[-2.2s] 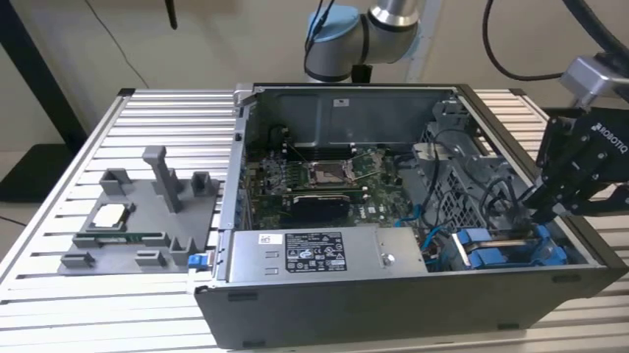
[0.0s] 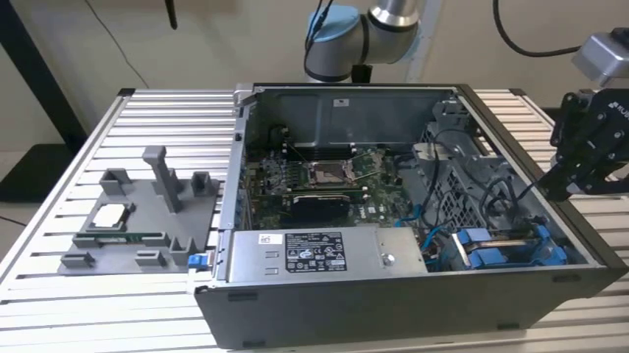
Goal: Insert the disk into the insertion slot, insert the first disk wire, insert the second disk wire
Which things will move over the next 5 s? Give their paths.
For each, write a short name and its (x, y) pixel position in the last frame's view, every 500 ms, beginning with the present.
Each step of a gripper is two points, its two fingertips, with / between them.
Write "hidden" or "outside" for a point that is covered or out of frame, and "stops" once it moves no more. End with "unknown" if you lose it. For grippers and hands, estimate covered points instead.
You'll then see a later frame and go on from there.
black disk cable with connector: (519, 195) (519, 195) (520, 194) (519, 194) (518, 193) (517, 193) (517, 192) (516, 191) (516, 190) (511, 190) (505, 189)
gripper: (548, 185)/(556, 197) (549, 181)/(557, 193) (552, 182)/(560, 194) (552, 186)/(559, 197) (552, 187)/(560, 199) (555, 192)/(558, 196) (556, 193)/(559, 197) (557, 190)/(559, 195) (552, 189)/(555, 193) (541, 190)/(543, 194) (529, 190)/(531, 195)

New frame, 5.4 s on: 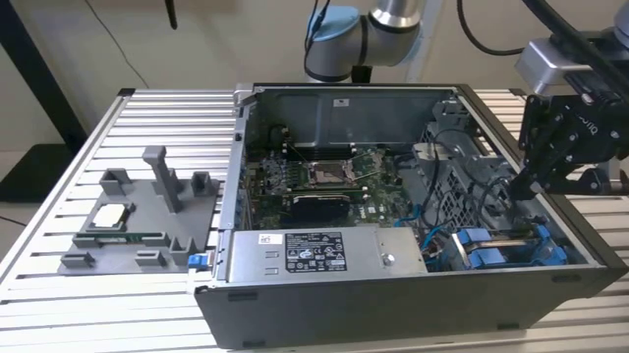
gripper: (519, 191)/(522, 195) (513, 193)/(515, 198) (513, 201)/(516, 206) (510, 203)/(513, 208) (508, 206)/(511, 210) (508, 209)/(511, 214) (513, 212)/(516, 216) (513, 215)/(516, 219) stops

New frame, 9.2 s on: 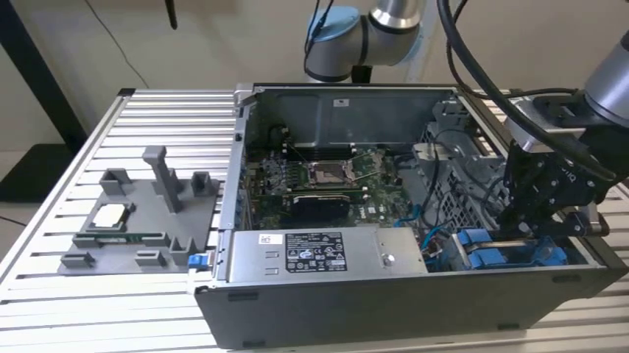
gripper: (506, 224)/(512, 234) (509, 219)/(515, 228) (513, 211)/(520, 221) (518, 204)/(525, 214) (520, 202)/(526, 212) (520, 201)/(526, 211) (521, 200)/(527, 210) (520, 195)/(526, 205) (519, 189)/(525, 199) (522, 189)/(529, 199) (529, 193)/(535, 203)

